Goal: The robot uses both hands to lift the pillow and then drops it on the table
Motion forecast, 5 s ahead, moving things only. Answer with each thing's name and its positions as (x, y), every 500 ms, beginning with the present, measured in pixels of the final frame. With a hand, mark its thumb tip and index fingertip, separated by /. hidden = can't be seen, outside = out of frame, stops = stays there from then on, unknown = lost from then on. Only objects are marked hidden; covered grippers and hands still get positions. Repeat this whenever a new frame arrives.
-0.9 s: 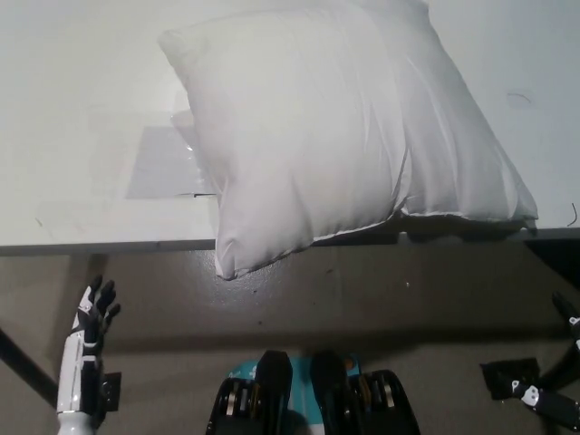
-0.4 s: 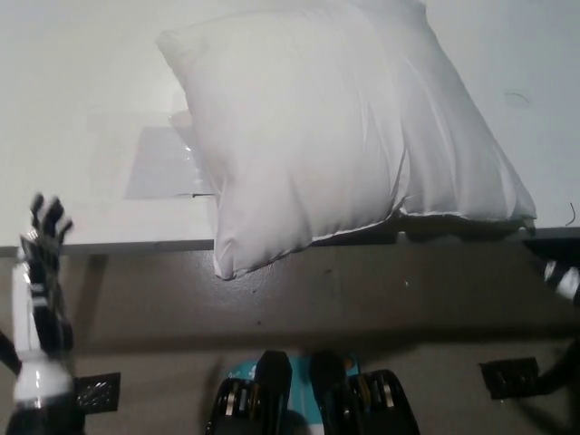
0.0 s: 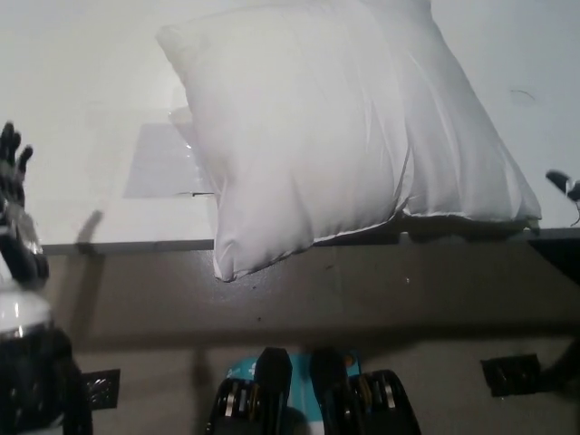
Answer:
white pillow: (333, 122) (334, 121) (333, 121) (328, 119) (324, 122) (317, 122) (311, 121) (303, 119) (298, 118) (305, 83) (323, 9)
left hand: (2, 207)/(9, 123) (43, 84)/(20, 31) (137, 55)/(116, 32) (179, 110)/(159, 107) (198, 128)/(180, 127) (202, 127)/(191, 133) (201, 125)/(195, 135) (197, 123)/(194, 135) (200, 123)/(196, 135) (206, 80)/(202, 97) (209, 0)/(203, 7)
right hand: (548, 174)/(578, 100) (519, 59)/(578, 0) (483, 64)/(562, 0) (448, 121)/(500, 90) (440, 133)/(488, 106) (429, 139)/(464, 111) (420, 147)/(447, 115) (408, 157)/(430, 119) (402, 166)/(418, 125) (412, 136)/(430, 99) (436, 53)/(458, 23)

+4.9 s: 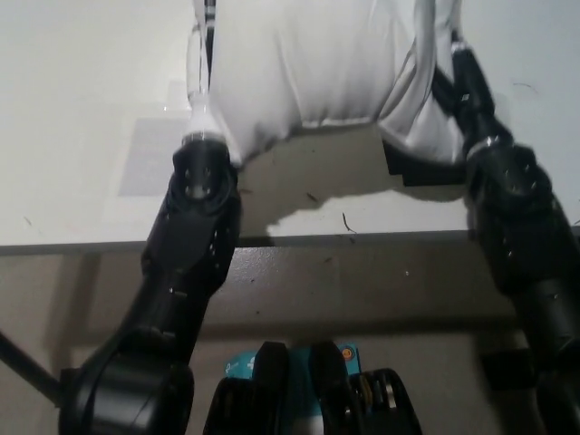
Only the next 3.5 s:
white pillow: (322, 11) (327, 1) (317, 20) (300, 119) (297, 121) (304, 131) (300, 136) (300, 139)
left hand: (210, 0)/(204, 9) (205, 0)/(200, 2) (204, 7)/(201, 27) (199, 129)/(192, 144) (197, 133)/(188, 147) (118, 128)/(107, 92) (18, 172)/(19, 122) (35, 324)/(48, 286)
right hand: (431, 67)/(452, 29) (454, 3)/(479, 0) (438, 42)/(462, 0) (406, 157)/(429, 122) (405, 157)/(429, 124) (445, 158)/(500, 72) outside (515, 370)/(578, 304)

